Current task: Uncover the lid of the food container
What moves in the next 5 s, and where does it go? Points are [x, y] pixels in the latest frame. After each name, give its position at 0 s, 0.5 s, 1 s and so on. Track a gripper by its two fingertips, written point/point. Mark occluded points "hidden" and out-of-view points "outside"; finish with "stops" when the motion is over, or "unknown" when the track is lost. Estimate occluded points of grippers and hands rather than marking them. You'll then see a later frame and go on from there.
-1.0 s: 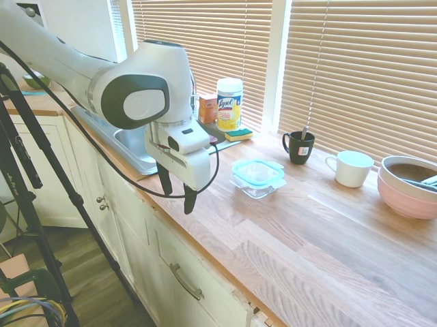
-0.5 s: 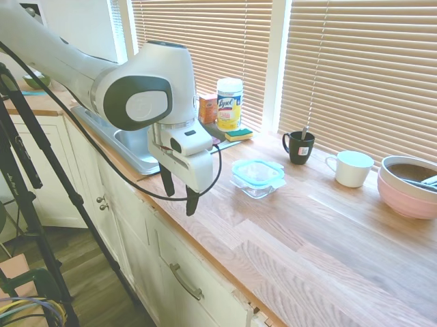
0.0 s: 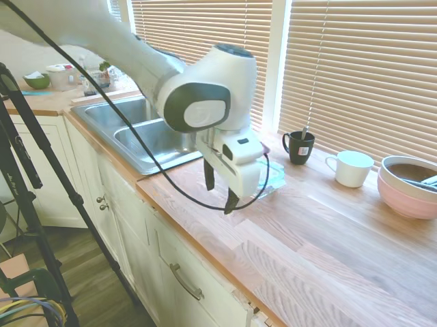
clear lid with blue rim: [257, 173] [257, 173] [257, 173] [257, 173] [257, 173] [257, 173] [257, 173] [258, 173] [261, 172] [263, 168] [260, 154]
robot gripper: [210, 190]/[227, 214] [234, 181]/[249, 208] [257, 173]/[269, 202] [264, 170]/[275, 200] [268, 171]/[278, 200] [268, 171]/[276, 201] [268, 173]/[274, 200] [269, 176]/[272, 193] [270, 177]/[271, 186] [269, 170]/[271, 177] [262, 146]/[263, 151]

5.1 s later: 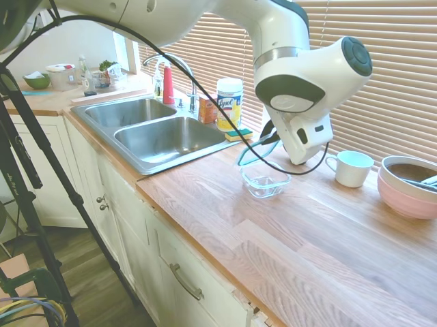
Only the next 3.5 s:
clear lid with blue rim: [259, 150] [246, 138] [216, 139] [189, 156] [188, 159] [188, 166] [193, 177] [206, 187]
robot gripper: [259, 140]/[262, 144] [245, 124]/[248, 129] [212, 123]/[216, 127] [182, 144]/[186, 147] [174, 152]/[178, 155] [168, 164]/[172, 166] [170, 178]/[174, 180] [182, 181]/[186, 182]

